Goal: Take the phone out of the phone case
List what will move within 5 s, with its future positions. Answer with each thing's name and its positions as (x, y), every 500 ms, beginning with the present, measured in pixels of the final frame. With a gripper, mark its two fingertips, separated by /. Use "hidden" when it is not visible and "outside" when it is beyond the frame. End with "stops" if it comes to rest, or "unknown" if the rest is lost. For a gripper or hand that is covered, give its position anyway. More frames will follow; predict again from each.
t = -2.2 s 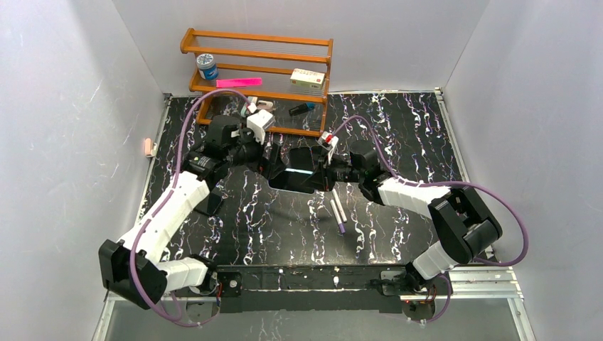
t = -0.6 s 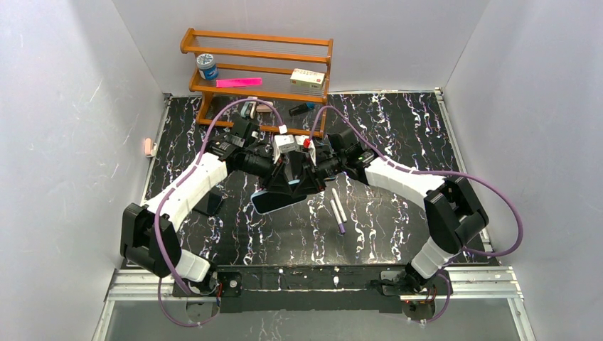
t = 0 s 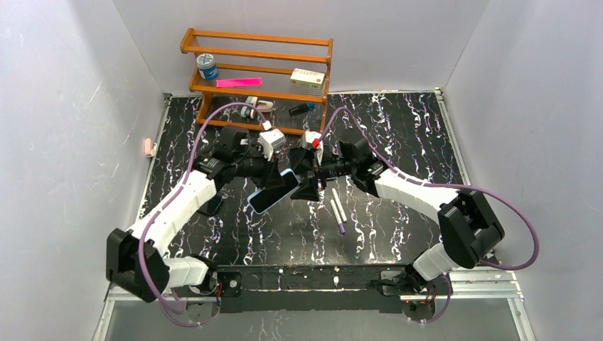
light blue phone case: (273, 191) (270, 171) (274, 164) (276, 162) (276, 160) (275, 158) (274, 157) stops
black smartphone: (273, 191) (270, 171) (274, 164) (276, 162) (276, 160) (275, 158) (274, 157) stops
left gripper: (281, 182)/(273, 187) (272, 159)/(266, 167) (271, 153)/(266, 160) (272, 149)/(266, 156) (272, 147)/(267, 155) (272, 145)/(267, 152) (269, 145)/(264, 153) stops
right gripper: (293, 170)/(291, 197) (295, 172)/(288, 191) (293, 177)/(287, 190) (294, 177)/(289, 189) (294, 177)/(290, 188) (291, 176)/(288, 186) (294, 173)/(294, 182) stops

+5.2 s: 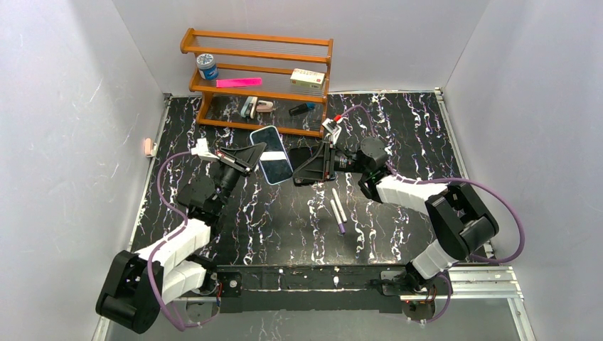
light blue phone case: (271, 154) (275, 156) (276, 155) (275, 166) (280, 172) (281, 172) (284, 170) (286, 170) (285, 170) (267, 157) (261, 153)
black smartphone: (271, 154) (275, 156) (276, 155) (275, 166) (280, 172) (281, 172) (284, 170) (286, 170) (285, 170) (267, 157) (261, 153)
left gripper: (266, 143)/(262, 151) (270, 142)/(267, 150) (271, 141)/(268, 149) (271, 153)/(268, 161) (276, 157)/(272, 165) (278, 158)/(273, 166) (276, 156)/(272, 163) (285, 157)/(279, 164) (284, 158)/(279, 164) (262, 147)/(257, 154) (254, 143)/(250, 151)

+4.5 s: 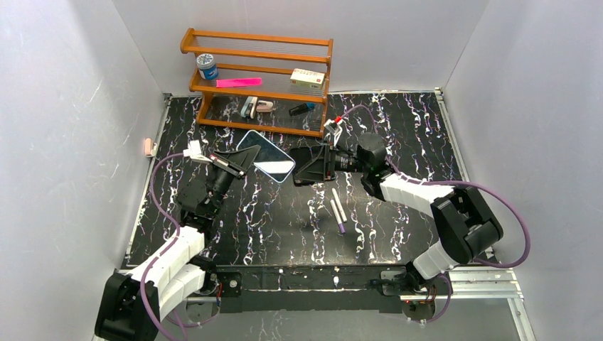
right gripper: (294, 174)/(297, 180) (285, 171)/(287, 176) (281, 170)/(279, 177) (276, 171)/(280, 177) (276, 171)/(280, 177) (279, 171)/(276, 179) (288, 173)/(285, 181) (302, 160)/(300, 172) (302, 161)/(301, 172) (299, 164)/(300, 174) (296, 167)/(298, 176)

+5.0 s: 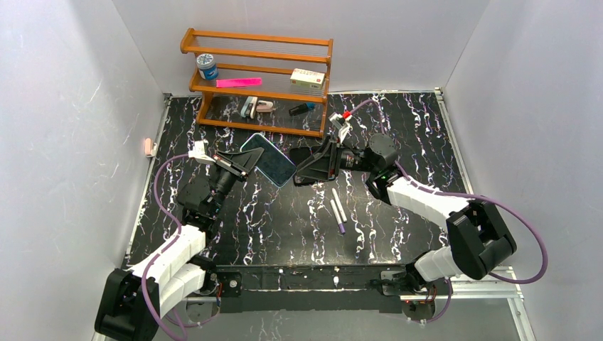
light blue phone case: (269, 160) (269, 160) (270, 158) (275, 155) (285, 155) (285, 154) (288, 149) (289, 148) (289, 147) (286, 144) (270, 131)
black smartphone: (269, 160) (269, 160) (270, 158) (275, 155) (285, 155) (285, 154) (288, 149) (289, 148) (289, 147) (291, 149) (305, 161)
left gripper: (263, 148)/(258, 155) (263, 148)/(258, 155) (264, 147)/(260, 155) (271, 144)/(266, 152) (282, 146)/(278, 153) (281, 155)/(274, 163) (279, 169)/(269, 185) (285, 170)/(277, 182) (287, 166)/(284, 176) (285, 161)/(283, 171) (277, 151)/(271, 158)
right gripper: (296, 168)/(298, 176) (294, 168)/(296, 176) (293, 168)/(295, 175) (291, 167)/(296, 172) (291, 166)/(297, 169) (290, 164)/(297, 168) (293, 158)/(299, 163) (293, 158)/(299, 163) (294, 157)/(300, 162) (295, 160)/(301, 164) (308, 169)/(314, 173)

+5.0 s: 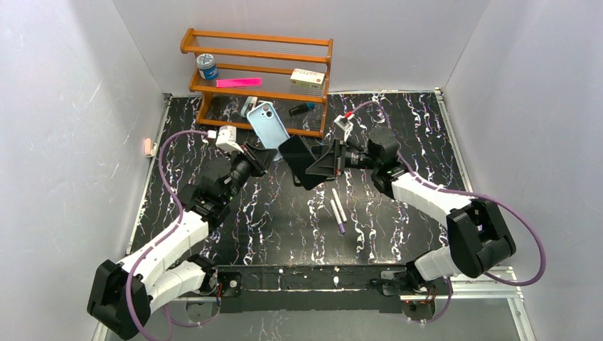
light blue phone case: (269, 130) (277, 145) (279, 161) (279, 167) stops
black smartphone: (302, 162) (340, 147) (349, 156) (346, 160) stops
left gripper: (277, 151)/(271, 158) (277, 162)/(270, 165) (277, 175)/(270, 174) (278, 178)/(271, 177) (282, 175)/(272, 176) (277, 164)/(267, 173) (255, 161)/(246, 173) (226, 175)/(213, 187) (212, 186)/(195, 202) (215, 186)/(196, 204) (219, 186)/(202, 204)
right gripper: (306, 170)/(312, 174) (340, 153)/(345, 158) (348, 162)/(354, 167) (345, 165)/(352, 170) (344, 164)/(351, 170) (340, 153)/(346, 174) (339, 145)/(343, 173) (347, 139)/(344, 169) (351, 136)/(344, 163) (347, 136)/(340, 164) (338, 142)/(331, 169)

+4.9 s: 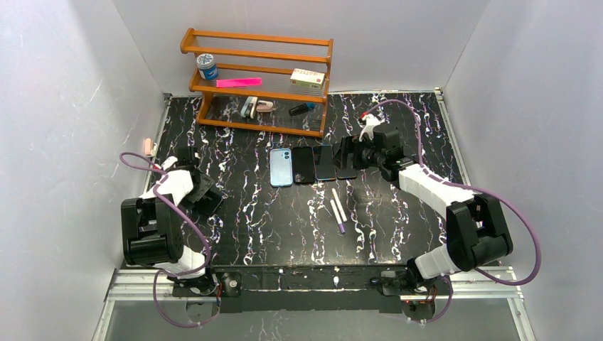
phone in black case: (202, 200) (228, 197) (250, 197) (257, 191) (260, 187) (277, 179) (287, 164) (286, 165) (282, 169) (273, 162) (265, 156)
left gripper: (215, 186)/(197, 204) (236, 186)/(223, 200) (256, 185)/(246, 194) (263, 182)/(252, 192) (265, 181)/(254, 191) (267, 170)/(254, 189) (276, 165)/(263, 184) (281, 162)/(271, 174) (280, 161)/(272, 169) (271, 154)/(265, 162) (264, 148)/(258, 156)
right gripper: (343, 139)/(336, 167) (318, 155)/(309, 178) (296, 173)/(284, 195) (281, 188)/(274, 208) (273, 192)/(276, 202) (285, 189)/(291, 193) (297, 176)/(302, 181) (298, 176)/(303, 180) (295, 178)/(301, 181) (291, 176)/(291, 184) (286, 176)/(283, 186)

